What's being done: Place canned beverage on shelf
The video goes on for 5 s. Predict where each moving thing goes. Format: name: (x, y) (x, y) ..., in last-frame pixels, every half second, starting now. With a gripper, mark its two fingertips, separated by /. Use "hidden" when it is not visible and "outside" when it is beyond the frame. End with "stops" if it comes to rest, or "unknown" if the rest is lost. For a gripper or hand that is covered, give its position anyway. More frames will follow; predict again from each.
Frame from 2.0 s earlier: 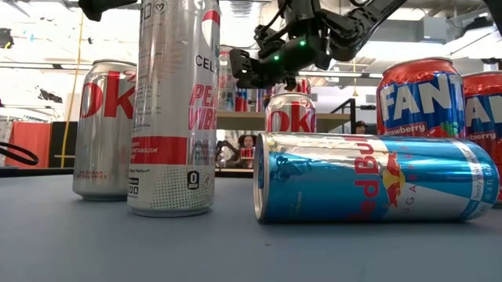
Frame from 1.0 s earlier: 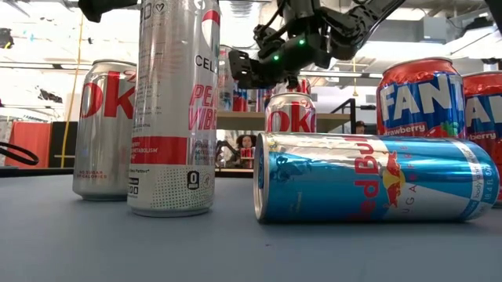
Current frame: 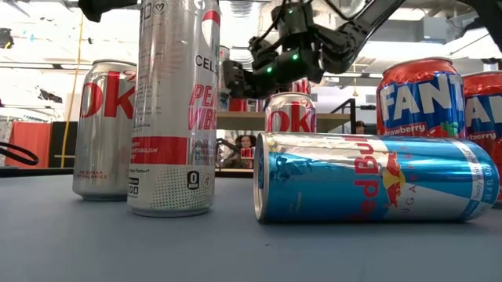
robot's right gripper: (232, 94)/(232, 94) (222, 92)/(222, 92) (221, 94)/(221, 94) (219, 95)/(219, 95) (217, 94)/(217, 94) (215, 89)/(215, 89) (215, 84)/(215, 84) stops

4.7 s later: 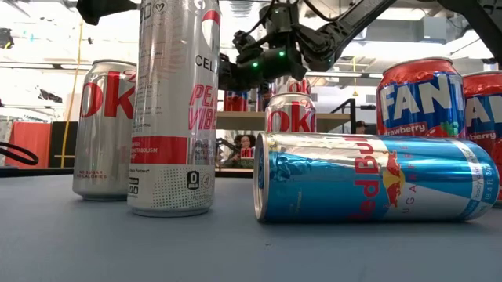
robot's left gripper: (140, 5)/outside (140, 5)/outside (140, 6)/outside (140, 6)/outside (140, 7)/outside (140, 7)/outside (140, 7)/outside (140, 8)/outside (140, 8)/outside (141, 14)/outside (163, 49)/(173, 48)
robot's right gripper: (214, 85)/(214, 85) (214, 84)/(214, 84) (213, 83)/(213, 83) (209, 80)/(209, 80) (212, 79)/(212, 79) (212, 81)/(212, 81) (216, 85)/(216, 85) (214, 86)/(214, 86) (206, 91)/(206, 91) (193, 83)/(193, 83) (238, 31)/(238, 31)

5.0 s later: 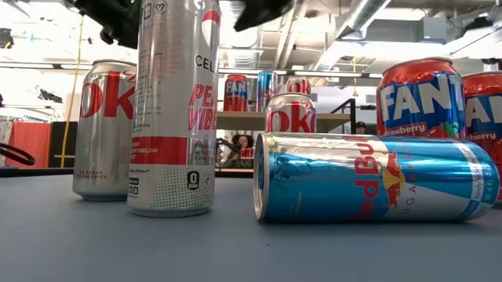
robot's left gripper: (163, 49)/(173, 48) (176, 55)/(176, 55) (178, 69)/(178, 69) (180, 73)/(180, 73) (186, 82)/(186, 82) stops
robot's right gripper: (238, 31)/(238, 31) (305, 15)/(305, 15) (309, 9)/(309, 9) (309, 8)/(309, 8) (308, 6)/(308, 6) stops

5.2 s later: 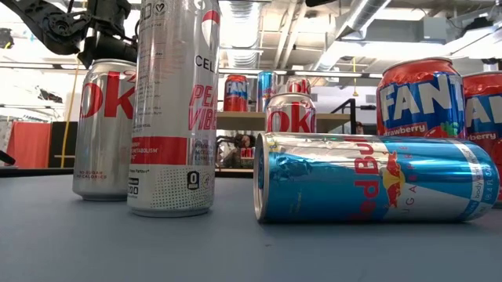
robot's left gripper: (188, 83)/(188, 83) (189, 81)/(189, 81) (185, 69)/(185, 69) outside outside outside outside outside (153, 0)/outside stops
robot's right gripper: (310, 3)/(310, 3) (310, 4)/(310, 4) (304, 3)/(304, 3) (318, 8)/(317, 19) (365, 33)/(360, 50) outside/(416, 28) (485, 51)/(451, 74) (450, 42)/(437, 71) (476, 62)/(460, 87) (480, 79)/(464, 102) (456, 57)/(449, 84)

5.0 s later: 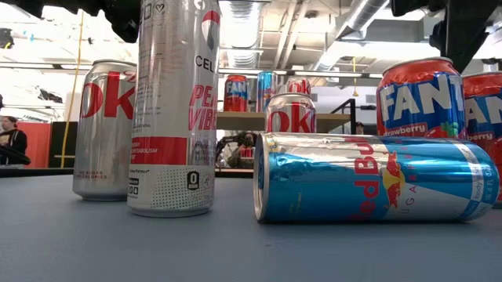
red and blue Fanta can: (488, 139) (488, 139) (488, 139) (487, 139) (481, 136) (430, 108) (357, 76) (317, 68) (308, 77) (309, 83) (314, 81)
robot's left gripper: (154, 3)/outside (153, 5)/outside (152, 8)/outside (152, 8)/outside (152, 8)/outside (152, 9)/outside (152, 9)/outside (157, 14)/outside (157, 15)/outside (159, 12)/outside (160, 9)/outside
robot's right gripper: (456, 57)/(449, 84) (485, 77)/(473, 99) (476, 85)/(467, 104) (473, 108)/(465, 121) (474, 109)/(466, 119) (433, 79)/(427, 88) (355, 51)/(356, 59) (312, 45)/(316, 51) (310, 72)/(315, 76) (310, 67)/(314, 71) (312, 68)/(315, 73)

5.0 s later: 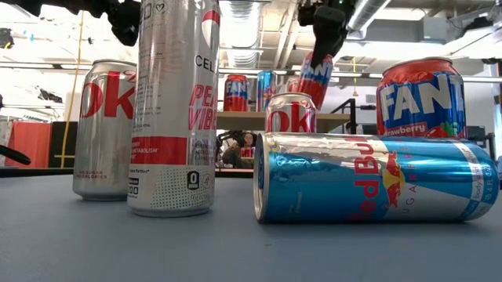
red and blue Fanta can: (314, 81) (322, 85) (322, 85) (322, 85) (322, 85) (319, 85) (303, 84) (286, 84) (286, 84) (286, 84) (274, 84)
robot's left gripper: (160, 9)/outside (160, 9)/outside (160, 9)/outside (161, 5)/outside (163, 6)/outside (165, 12)/outside (166, 13)/outside (166, 13)/outside (168, 17)/(164, 1) stops
robot's right gripper: (312, 68)/(315, 73) (307, 70)/(311, 74) (311, 46)/(316, 50) (353, 24)/(361, 34) (359, 75)/(371, 77) (341, 84)/(345, 83) (318, 91)/(321, 90) (303, 81)/(306, 82) (313, 41)/(316, 43) (306, 72)/(309, 73) (293, 94)/(293, 94)

